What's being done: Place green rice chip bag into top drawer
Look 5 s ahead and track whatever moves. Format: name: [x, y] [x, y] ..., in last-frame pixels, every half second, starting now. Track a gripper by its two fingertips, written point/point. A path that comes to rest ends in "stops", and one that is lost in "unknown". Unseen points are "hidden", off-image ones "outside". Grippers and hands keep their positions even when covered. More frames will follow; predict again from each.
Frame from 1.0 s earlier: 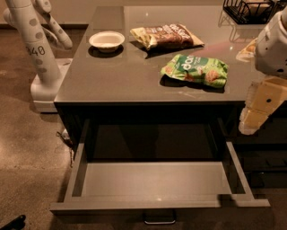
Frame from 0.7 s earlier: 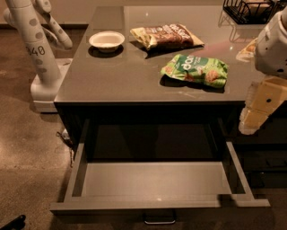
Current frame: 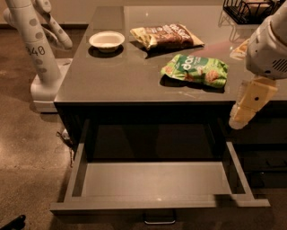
green rice chip bag: [196, 71] [196, 71] [196, 71] [196, 71] [196, 71] [197, 68] [199, 65] [198, 70] [197, 75] [195, 95] [187, 127]
robot gripper: [235, 126]/[231, 55] [219, 105]/[222, 43] [201, 87]/[212, 35] [191, 83]/[203, 41] [187, 79]/[194, 54] [189, 72]/[192, 57] [192, 65]/[194, 53] [191, 70]/[193, 57] [190, 75]/[191, 60] [188, 95]/[189, 78] [179, 127]/[181, 108]

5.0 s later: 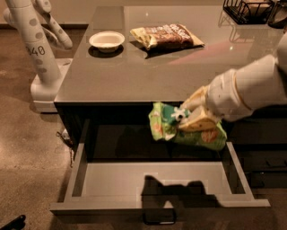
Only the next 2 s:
green rice chip bag: [187, 127] [180, 133] [174, 139] [155, 160] [146, 162]
robot gripper: [179, 127]/[181, 108] [174, 133]/[176, 116] [168, 140]/[170, 123] [169, 147]/[177, 111] [180, 154]/[196, 89]

